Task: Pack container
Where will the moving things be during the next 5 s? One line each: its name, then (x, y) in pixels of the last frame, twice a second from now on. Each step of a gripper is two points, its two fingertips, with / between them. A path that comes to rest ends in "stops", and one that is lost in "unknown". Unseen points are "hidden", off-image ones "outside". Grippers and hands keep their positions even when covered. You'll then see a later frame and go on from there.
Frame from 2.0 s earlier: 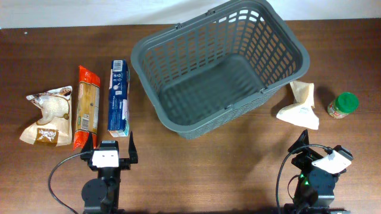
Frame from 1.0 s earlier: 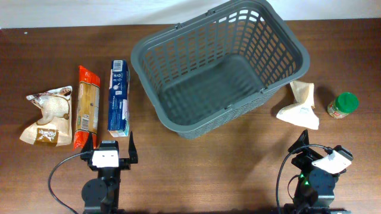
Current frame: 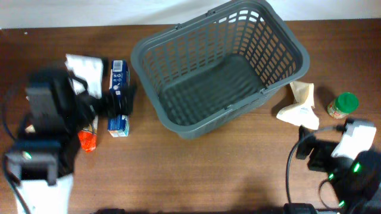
grey plastic basket: (219, 69) (219, 69) (219, 69) (219, 69) (218, 67) (228, 57) stops
robot's left gripper: (96, 81)/(133, 86) (123, 67)/(128, 69) (183, 134)/(183, 134) (205, 139)/(205, 139) (203, 142)/(203, 142) (183, 118)/(183, 118) (171, 92)/(171, 92) (118, 83)/(118, 83) (122, 71)/(122, 71) (132, 59)/(132, 59) (170, 47)/(170, 47)
robot's right gripper: (303, 127)/(342, 133) (299, 76)/(326, 78) (288, 63)/(288, 63) (280, 63)/(280, 63) (277, 77)/(277, 77) (268, 88)/(268, 88) (270, 72)/(270, 72) (328, 60)/(328, 60) (300, 62)/(300, 62) (266, 72)/(266, 72) (266, 68)/(266, 68)

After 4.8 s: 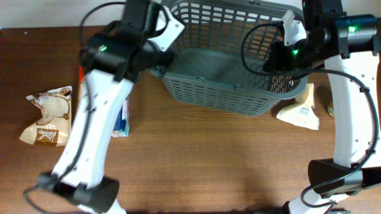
grey plastic basket: (227, 56) (226, 57) (225, 58) (223, 59) (220, 58) (211, 57) (204, 56) stops
blue tissue pack: (119, 98) (119, 98) (119, 98) (119, 98) (119, 98) (119, 98) (119, 98) (119, 98) (119, 98) (99, 56) (109, 35)
robot's left gripper: (161, 53)/(161, 53) (167, 64)/(167, 64) (164, 75)/(164, 75) (157, 49)/(157, 49) (137, 50)/(137, 50) (93, 44)/(113, 48) (76, 87)/(97, 85) (109, 92)/(135, 96) (121, 102)/(128, 102) (93, 39)/(97, 39) outside/(175, 2)
robot's right gripper: (265, 68)/(265, 68) (268, 65)/(268, 65) (293, 61)/(293, 61) (320, 55)/(320, 55) (291, 54)/(291, 54) (301, 61)/(301, 61) (370, 60)/outside stops

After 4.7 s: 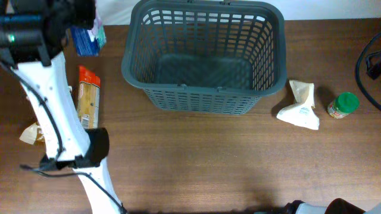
blue tissue pack: (86, 27) (125, 40) (164, 53) (195, 64) stops
orange spaghetti packet: (87, 108) (87, 108) (87, 108) (87, 108) (87, 108) (87, 108) (87, 108) (82, 102) (67, 37) (208, 15) (200, 60)
robot's left gripper: outside (204, 15)/(205, 19) (193, 48)/(193, 54) (170, 10)/(189, 40) (54, 51)/(91, 52) (71, 104)/(98, 99) (85, 110)/(99, 108) (86, 101)/(87, 101) outside/(73, 0) (197, 21)/(197, 24) (201, 69)/(201, 72)

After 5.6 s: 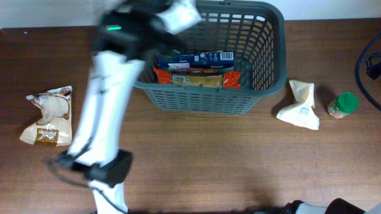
beige and brown pouch: (50, 117) (50, 117) (50, 117) (49, 116) (50, 117) (51, 118) (52, 118) (52, 118) (54, 118) (55, 119) (53, 94)
robot's left gripper: (140, 9)/(165, 39) (21, 81)/(58, 73) (34, 113)/(62, 102) (47, 124)/(70, 114) (59, 122)/(59, 122) (33, 74)/(33, 74) (36, 80)/(54, 75) (39, 107)/(66, 99) (45, 114)/(70, 105) (62, 109)/(63, 109) (53, 91)/(53, 91)

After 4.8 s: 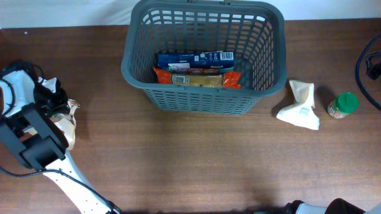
beige and brown pouch: (55, 121) (49, 55) (191, 34) (228, 87) (223, 90) stops
robot's left gripper: (68, 113)/(68, 113) (51, 24)/(51, 24) (199, 3)/(199, 3) (240, 66)/(243, 85) (154, 4)/(186, 27) (59, 40)/(97, 41) stops
robot's right gripper: (369, 59)/outside (369, 59)/outside (369, 59)/outside (369, 59)/outside (369, 59)/outside (377, 58)/outside (351, 80)/(375, 97) (345, 82)/(369, 100) (330, 97)/(353, 115) (327, 102)/(348, 118) (328, 105)/(346, 118)

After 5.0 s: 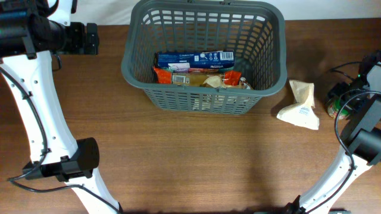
green-lidded jar: (342, 106) (348, 100) (356, 25) hidden (242, 58) (244, 63) stops
white paper pouch: (300, 108) (300, 108) (300, 108) (300, 108) (300, 108) (300, 108) (300, 108) (302, 105) (314, 91) (326, 76) (244, 38)
robot's right gripper: (328, 105)/(345, 118) (337, 99)/(352, 110) (345, 16)/(361, 29) (242, 25)/(264, 24) (232, 55)/(250, 53) (243, 42)/(272, 38) (363, 39)/outside (304, 86)/(328, 100) (300, 107)/(302, 108) (330, 68)/(330, 69) (245, 21)/(246, 21)

